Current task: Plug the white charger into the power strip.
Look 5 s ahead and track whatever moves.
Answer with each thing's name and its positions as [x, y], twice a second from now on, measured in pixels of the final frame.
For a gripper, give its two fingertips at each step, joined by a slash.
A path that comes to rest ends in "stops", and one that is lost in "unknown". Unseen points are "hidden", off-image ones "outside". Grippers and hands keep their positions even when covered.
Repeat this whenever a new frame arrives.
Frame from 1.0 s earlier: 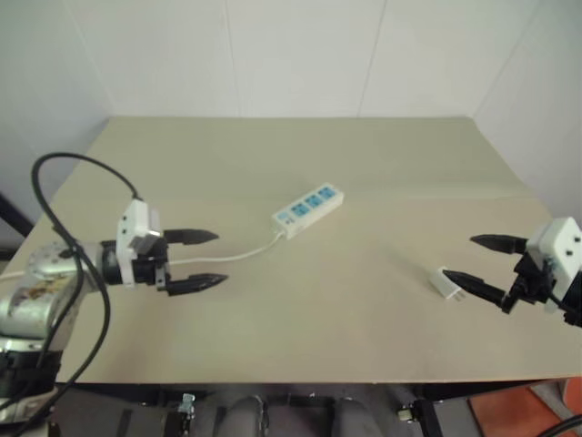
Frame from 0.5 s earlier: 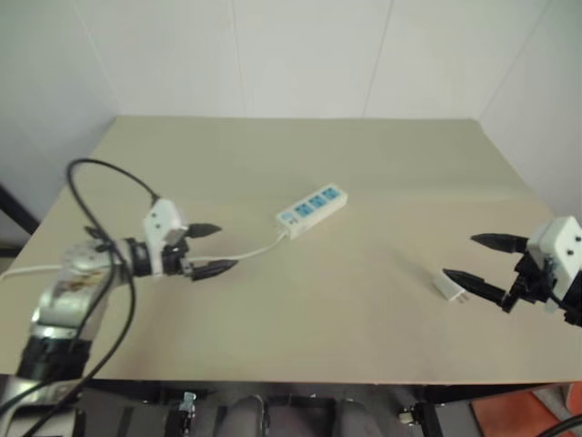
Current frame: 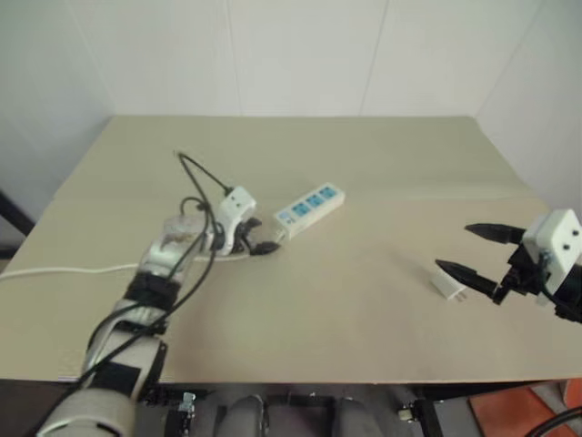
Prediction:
white power strip with blue sockets: [309, 210] [308, 208] [316, 293] [316, 293] [316, 293] [316, 293] [323, 290] [342, 290] [339, 289] stops
white charger: [449, 284] [449, 284] [449, 284] [449, 284] [449, 284] [449, 284] [449, 284] [449, 284] [449, 284] [435, 265] [420, 246]
left gripper: [262, 222]/[279, 246] [271, 233]/[275, 238] [256, 302]/[256, 309] [247, 256]/[248, 297] [290, 269]/[293, 308] [290, 275]/[293, 312] [292, 272]/[298, 308] [309, 270]/[316, 306] [306, 270]/[313, 305] stops
right gripper: [464, 228]/[435, 260] [460, 229]/[429, 262] [457, 231]/[426, 264] [453, 235]/[425, 268] [454, 226]/[424, 259] [447, 225]/[418, 258] [450, 214]/[420, 242] [429, 243]/[424, 252] [425, 265]/[423, 274] [414, 249]/[411, 257] [404, 233]/[400, 240]

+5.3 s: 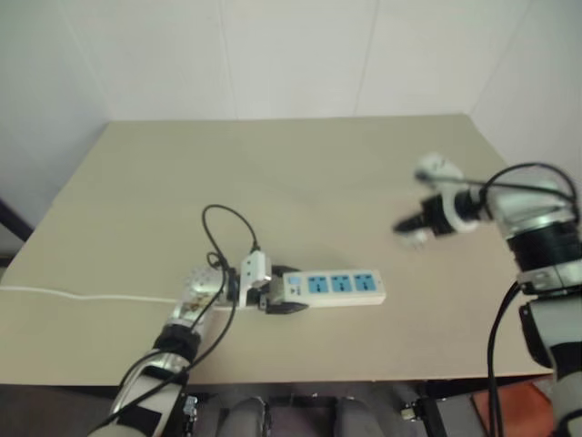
white charger: [411, 234] [351, 202] [319, 262] [312, 265] [313, 269] [314, 273] [316, 276] stops
left gripper: [302, 270]/[309, 306] [303, 271]/[309, 306] [299, 272]/[306, 307] [299, 273]/[306, 308] [299, 274]/[306, 309] [299, 275]/[306, 310] [300, 276]/[307, 311] [299, 277]/[306, 312] [296, 278]/[303, 313] [285, 279]/[293, 320] [239, 258]/[235, 302]
right gripper: [397, 224]/[393, 229] [348, 188]/[334, 200] [314, 249]/[305, 265] [306, 251]/[297, 269] [307, 255]/[299, 272] [308, 260]/[300, 276] [309, 263]/[303, 280] [310, 265]/[305, 283] [317, 264]/[313, 287] [322, 265]/[319, 301] [412, 251]/[402, 291]

